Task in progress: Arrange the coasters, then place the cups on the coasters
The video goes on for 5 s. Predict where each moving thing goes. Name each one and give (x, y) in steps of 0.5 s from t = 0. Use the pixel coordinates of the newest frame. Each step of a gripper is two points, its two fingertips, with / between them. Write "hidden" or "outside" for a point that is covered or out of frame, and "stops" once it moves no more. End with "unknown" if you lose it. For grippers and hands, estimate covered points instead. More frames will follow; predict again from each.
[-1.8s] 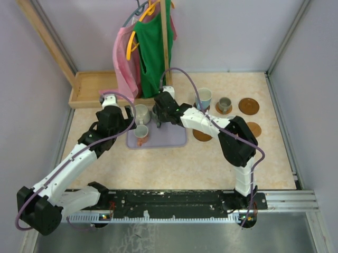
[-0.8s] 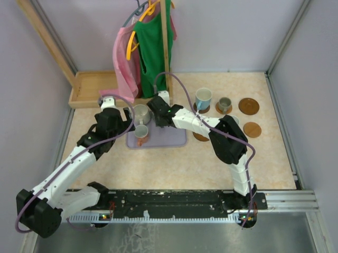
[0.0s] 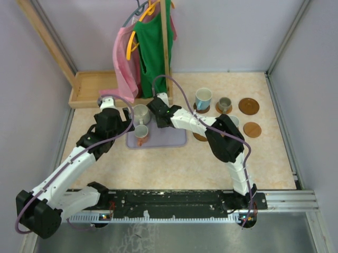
dark grey mug: hidden hidden (169, 112) (180, 107) (207, 97) (231, 93) (246, 94) (250, 98) (250, 100) stops
robot's left gripper: (113, 125)/(131, 121) (113, 125)/(131, 121) (113, 125)/(132, 121) (115, 126)/(133, 122) (118, 123)/(136, 120) (120, 121)/(138, 117) stops
robot's right gripper: (162, 124)/(165, 123) (164, 125)/(167, 124) (169, 124)/(172, 124) (179, 118)/(182, 118) (208, 105)/(211, 105) (234, 101)/(237, 101) (246, 101)/(249, 102) (249, 108)/(252, 109) (249, 108)/(251, 109) (248, 111)/(250, 112) (248, 113)/(251, 113)

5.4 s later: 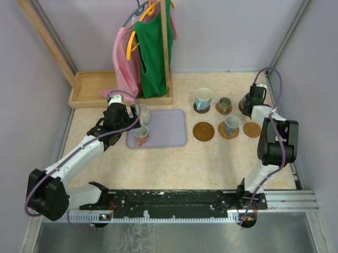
robot's left gripper: (121, 123)/(139, 119) (121, 123)/(138, 119) (121, 123)/(138, 119) (121, 123)/(138, 119) (119, 122)/(137, 118) (112, 122)/(130, 116) (98, 123)/(113, 113) (95, 123)/(110, 112) (95, 124)/(110, 114) stops
robot's right gripper: (248, 112)/(250, 112) (248, 112)/(250, 112) (247, 111)/(252, 112) (252, 106)/(257, 108) (237, 99)/(243, 101) (193, 115)/(200, 114) (156, 133)/(162, 131) (140, 142)/(146, 140) (137, 143)/(142, 141) (136, 143)/(141, 141) (140, 143)/(145, 141)

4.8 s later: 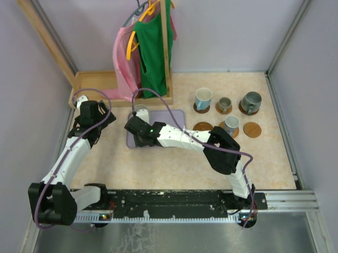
robot's right gripper: (138, 142)/(143, 141) (146, 145)/(150, 144) (146, 143)/(150, 142) (145, 142)/(148, 141) (147, 142)/(148, 141) (159, 140)/(161, 140) (192, 119)/(194, 119) (242, 114)/(244, 115) (250, 127)/(252, 128) (254, 130)/(256, 131) (253, 130)/(255, 131)

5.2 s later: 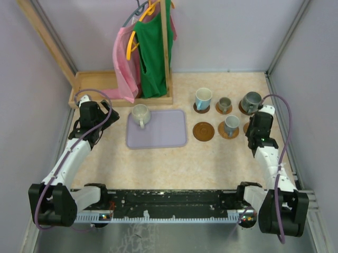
robot's right gripper: (253, 130)/(255, 131) (252, 132)/(254, 133) (253, 133)/(256, 133) (254, 133)/(256, 133) (253, 133)/(255, 134) (254, 133)/(256, 134) (253, 134)/(258, 135) (256, 130)/(262, 133) (247, 120)/(253, 122) (202, 112)/(208, 112) (157, 109)/(162, 108)

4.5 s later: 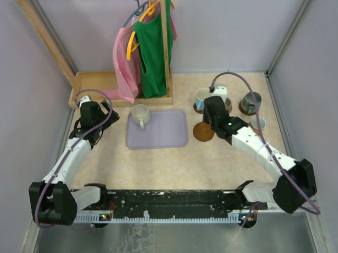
robot's right gripper: (207, 113)/(212, 113) (160, 109)/(165, 108) (140, 116)/(144, 115) (139, 122)/(142, 121) (140, 121)/(142, 120) (140, 124)/(144, 123) (140, 122)/(142, 122) (143, 124)/(145, 123) (156, 128)/(158, 127) (163, 127)/(165, 126) (182, 125)/(185, 124)

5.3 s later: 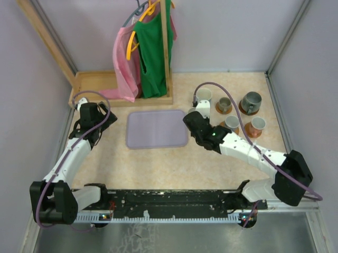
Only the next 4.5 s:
round cream mug: (196, 118) (204, 124) (205, 126) (203, 126) stops
robot's right gripper: (196, 126)/(199, 126) (206, 132)/(209, 132) (206, 133)/(209, 133) (204, 132)/(207, 132) (204, 134)/(207, 134) (204, 135)/(207, 135) (204, 135)/(208, 135) (202, 135)/(213, 135) (198, 119)/(214, 120) (197, 119)/(214, 118)

